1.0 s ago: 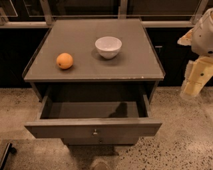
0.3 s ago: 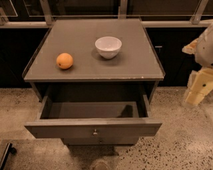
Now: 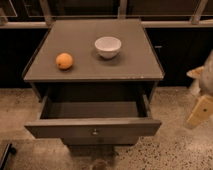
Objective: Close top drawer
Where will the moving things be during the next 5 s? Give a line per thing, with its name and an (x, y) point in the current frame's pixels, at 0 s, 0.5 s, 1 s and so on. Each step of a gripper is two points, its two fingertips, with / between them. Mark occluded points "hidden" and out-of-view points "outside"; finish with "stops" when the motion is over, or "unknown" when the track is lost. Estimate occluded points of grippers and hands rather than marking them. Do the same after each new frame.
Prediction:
gray top drawer: (94, 111) (94, 111) (94, 111) (94, 111) (94, 111) (94, 111) (94, 110) (94, 109) (94, 107) (95, 106) (95, 104)
robot gripper with tan fingers: (187, 74)/(188, 127) (183, 103)/(180, 145) (173, 123)/(169, 143) (171, 128)/(170, 136) (170, 132)/(169, 137) (161, 137)/(160, 142) (154, 136)/(153, 140) (148, 132)/(148, 135) (142, 128)/(142, 131) (140, 123)/(140, 126) (139, 118)/(139, 121)

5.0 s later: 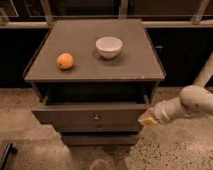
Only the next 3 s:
gray top drawer: (95, 104) (95, 103) (95, 103) (95, 102) (95, 101) (95, 100) (95, 99)
robot gripper with tan fingers: (139, 118)/(139, 121) (139, 117)/(139, 120) (140, 115)/(140, 118) (142, 110)/(142, 112) (142, 107)/(142, 109) (140, 106)/(140, 108) (138, 104)/(138, 106)

